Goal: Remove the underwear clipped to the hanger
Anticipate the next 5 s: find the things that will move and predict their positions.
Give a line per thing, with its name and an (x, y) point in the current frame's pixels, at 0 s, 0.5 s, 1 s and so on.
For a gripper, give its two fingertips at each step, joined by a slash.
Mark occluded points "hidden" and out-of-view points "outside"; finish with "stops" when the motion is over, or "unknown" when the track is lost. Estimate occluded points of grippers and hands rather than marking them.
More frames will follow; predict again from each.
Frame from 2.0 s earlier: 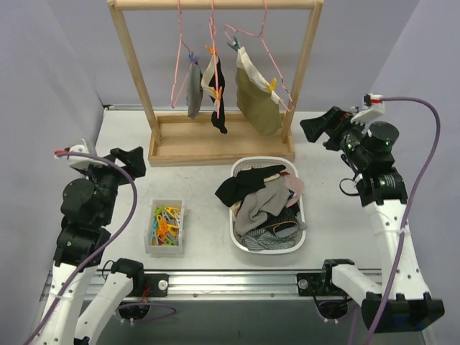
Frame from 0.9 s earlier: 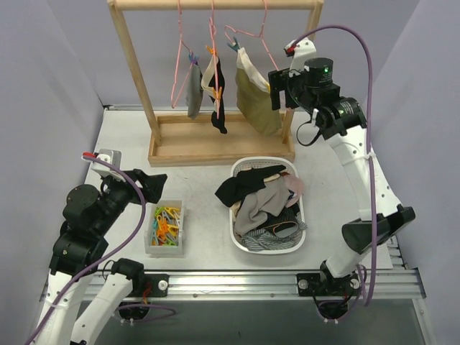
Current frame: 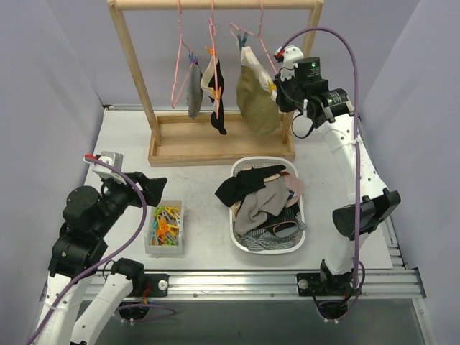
pink wire hanger: (259, 53) (252, 48) (249, 36) (257, 48) (259, 50) (282, 86) (313, 133) (307, 140) (301, 147) (296, 153) (296, 154)
olive underwear with cream waistband: (257, 94) (257, 88) (245, 81) (255, 98) (261, 99) (278, 133) (299, 180) (296, 183) (293, 186) (290, 188) (289, 188)
teal clothespin: (242, 40) (229, 41) (228, 25) (232, 43) (233, 46) (250, 84) (272, 134) (261, 144) (250, 153) (242, 160) (242, 162)
yellow clothespin: (272, 87) (266, 78) (262, 71) (270, 83) (272, 85) (291, 114) (316, 154) (307, 161) (298, 167) (291, 173) (290, 173)
robot's left gripper: (141, 172)/(166, 177) (143, 172)/(167, 176) (143, 172)/(168, 177) (144, 172)/(169, 176) (147, 170)/(171, 174) (156, 167)/(178, 173) (186, 165)/(201, 175) (219, 172)/(233, 183) (243, 170)/(260, 173) (214, 162)/(232, 155) (228, 165)/(238, 152)
robot's right gripper: (278, 100)/(278, 100) (273, 92)/(273, 92) (268, 87)/(268, 87) (278, 99)/(278, 99) (281, 99)/(281, 99) (308, 132)/(309, 132) (345, 159)/(345, 160) (331, 168)/(331, 168) (326, 174)/(326, 174) (331, 177)/(331, 177) (331, 179)/(331, 179)

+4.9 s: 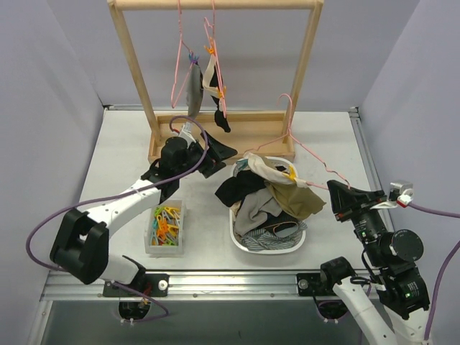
pink wire hanger: (296, 154) (298, 154) (298, 153) (299, 151) (302, 151) (310, 153) (312, 153) (306, 149) (293, 151) (286, 153) (283, 154)
olive underwear with cream waistband: (289, 188) (290, 188) (289, 187) (289, 186) (288, 186) (285, 187) (283, 187) (283, 187) (280, 187) stops
teal clothespin: (242, 162) (242, 162) (241, 161) (240, 159) (237, 160) (229, 170) (205, 176) hidden (165, 218) stops
yellow clothespin: (290, 173) (291, 173) (290, 171) (290, 170) (292, 170) (293, 170) (291, 170) (284, 169) (274, 174) (266, 177) (264, 178)
robot's left gripper: (225, 163)/(236, 151) (236, 167)/(243, 152) (243, 168)/(248, 154) (248, 161)/(249, 157) (243, 159)/(244, 155) (235, 170)/(237, 168) (207, 177)/(212, 177) (168, 203)/(174, 203) (156, 210)/(182, 207) (231, 175)/(248, 173) (249, 164)/(263, 165)
robot's right gripper: (330, 178)/(331, 178) (333, 179)/(333, 179) (335, 178)/(335, 178) (335, 177)/(335, 177) (340, 178)/(341, 178) (343, 180)/(344, 180) (344, 177)/(344, 177) (338, 174)/(338, 174) (325, 172)/(325, 172) (320, 174)/(320, 174) (319, 175)/(319, 175)

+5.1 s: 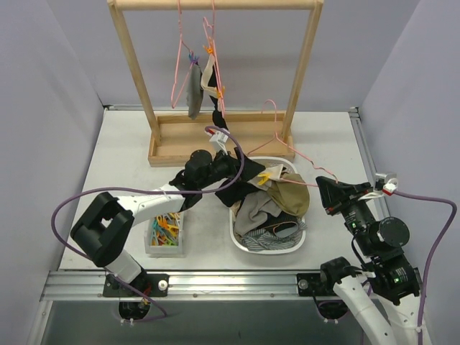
pink wire hanger: (282, 155) (282, 154) (282, 154) (282, 154) (282, 154) (282, 154) (281, 155) (281, 154) (284, 153) (291, 153) (294, 153)
yellow clothespin: (264, 178) (264, 178) (264, 178) (264, 177) (264, 177) (264, 178) (263, 179) (267, 180) (264, 180) (241, 179) (188, 197)
robot's left gripper: (250, 165)/(264, 166) (251, 166)/(265, 168) (236, 165)/(255, 161) (219, 183)/(225, 171) (263, 194)/(263, 174) (268, 191)/(265, 170) (267, 180)/(264, 162) (270, 180)/(269, 172) (269, 182)/(269, 177) (251, 182)/(254, 179) (173, 193)/(180, 192)

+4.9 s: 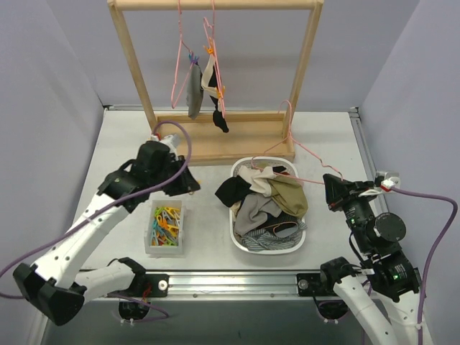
pink wire hanger: (294, 153) (294, 153) (305, 142) (301, 57) (293, 48) (284, 50) (288, 56) (284, 52) (286, 53) (281, 53) (282, 52)
olive underwear with cream waistband: (276, 188) (276, 188) (276, 188) (276, 188) (276, 188) (276, 188) (276, 188) (275, 187) (265, 188) (263, 196) (263, 199)
yellow clothespin: (193, 188) (171, 233) stops
robot's left gripper: (194, 187)/(200, 186) (154, 220)/(174, 215) (151, 205)/(175, 199) (155, 197)/(179, 192) (155, 197)/(179, 191) (154, 197)/(178, 192) (158, 195)/(182, 190) (159, 197)/(182, 192) (159, 197)/(182, 192) (159, 196)/(182, 191) (159, 193)/(182, 188)
robot's right gripper: (326, 173)/(326, 173) (327, 173)/(328, 173) (341, 169)/(341, 169) (336, 89)/(336, 89) (320, 69)/(320, 69) (334, 98)/(367, 101) (284, 167)/(310, 167) (274, 179)/(279, 179) (267, 174)/(267, 174) (249, 208)/(269, 202) (231, 123)/(257, 118)

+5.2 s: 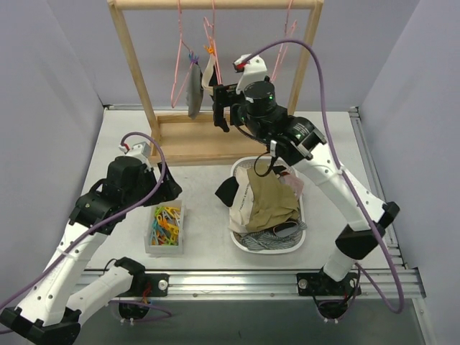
pink wire hanger: (215, 58) (215, 58) (212, 56) (216, 51) (234, 46) (260, 67) (287, 93) (255, 136) (231, 153) (235, 153) (236, 154)
black underwear with cream waistband: (214, 91) (214, 91) (213, 93) (219, 95) (235, 93) (260, 112) (288, 131) (268, 165) (250, 180) (254, 181) (255, 182)
orange clothespin: (209, 49) (209, 49) (206, 50) (209, 49) (225, 47) (249, 72) (273, 101) (242, 149) (218, 165) (222, 164) (222, 165)
orange clothespin: hidden hidden hidden hidden (244, 88) (269, 112) (295, 139) (266, 177) (244, 194) (246, 195) (248, 196)
robot's left gripper: (158, 193)/(181, 188) (153, 191)/(177, 186) (150, 191)/(174, 186) (150, 190)/(174, 185) (151, 188)/(175, 183) (154, 185)/(178, 179) (169, 182)/(190, 176) (177, 190)/(196, 184) (203, 185)/(217, 178) (206, 184)/(217, 171) (214, 173)/(220, 157)
robot's right gripper: (215, 106)/(241, 101) (216, 104)/(233, 101) (221, 104)/(221, 104) (230, 86)/(231, 86) (247, 97)/(247, 97) (279, 115)/(280, 115) (323, 153)/(323, 153) (270, 194)/(271, 194) (251, 198)/(251, 198) (255, 202)/(256, 202) (257, 204)/(257, 204)

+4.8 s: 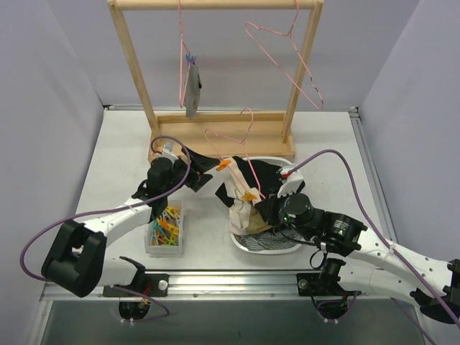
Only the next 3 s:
pink wire hanger: (236, 154) (236, 154) (236, 153) (248, 151) (253, 150) (247, 152) (235, 157)
orange clothespin: (223, 165) (222, 165) (224, 165) (206, 172) (177, 211) (157, 242) (157, 243)
orange clothespin: (248, 196) (248, 197) (249, 196) (258, 193) (262, 192) (258, 195) (249, 201)
robot's left gripper: (212, 175)/(219, 160) (219, 170)/(223, 155) (226, 165)/(226, 165) (210, 169)/(211, 169) (164, 216)/(170, 213) (163, 218)/(183, 206) (215, 187)/(230, 179)
robot's right gripper: (257, 204)/(257, 204) (257, 205)/(257, 205) (257, 204)/(257, 204) (264, 202)/(264, 202) (269, 201)/(269, 201) (268, 203)/(268, 202) (254, 211)/(254, 211)

